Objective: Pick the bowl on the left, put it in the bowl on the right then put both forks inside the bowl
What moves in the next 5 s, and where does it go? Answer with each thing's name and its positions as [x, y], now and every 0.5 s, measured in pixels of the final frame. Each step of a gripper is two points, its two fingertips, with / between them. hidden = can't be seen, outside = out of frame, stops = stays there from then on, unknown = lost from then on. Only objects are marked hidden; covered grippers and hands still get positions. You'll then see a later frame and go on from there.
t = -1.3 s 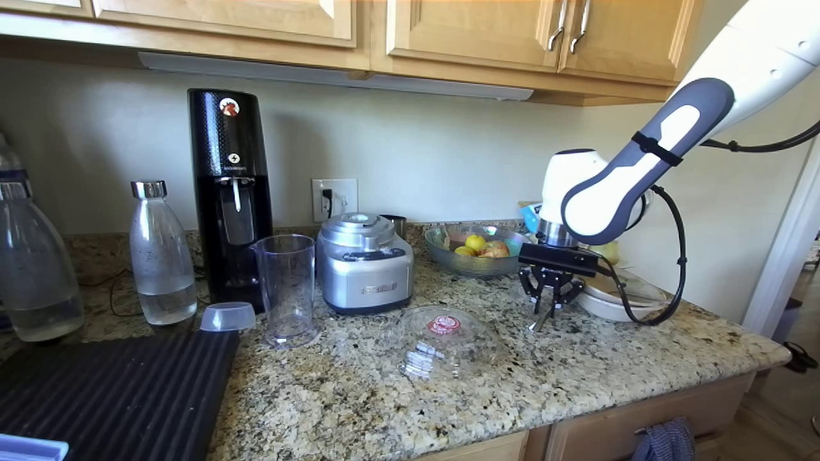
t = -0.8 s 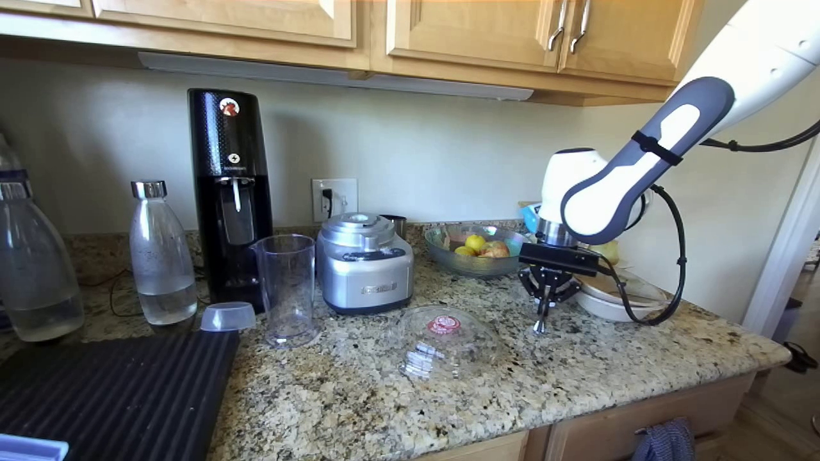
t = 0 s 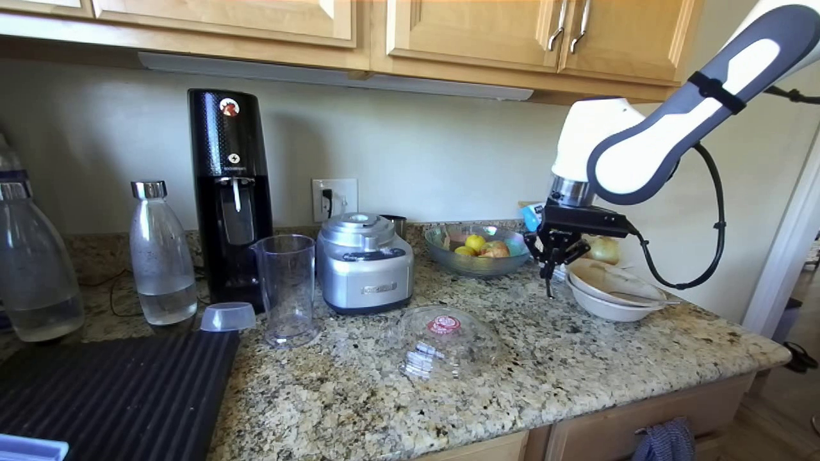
metal fork: [548, 291] [568, 273] [587, 273] [595, 284] [587, 286] [581, 272] [581, 271] [585, 272] [591, 275] [590, 280] [593, 285]
gripper: [547, 276]/[544, 276] [563, 255]/[560, 255] [587, 257]/[583, 257] [597, 281]/[593, 280] [590, 284]/[587, 283] [584, 270]/[581, 269] [584, 269]/[581, 268] [589, 270]/[586, 269] [595, 279]/[592, 278] [594, 283]/[591, 282] [596, 286]/[593, 285]

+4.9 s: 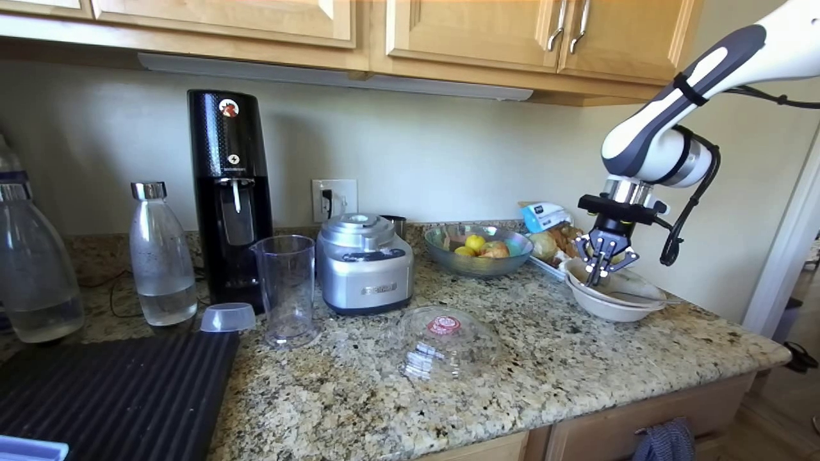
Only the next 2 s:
metal fork: [592, 283] [597, 289] [600, 294] stops
gripper: [595, 285]/[592, 284] [600, 292]/[597, 291] [611, 294]/[588, 286] [620, 281]/[579, 268] [629, 261]/[586, 251]

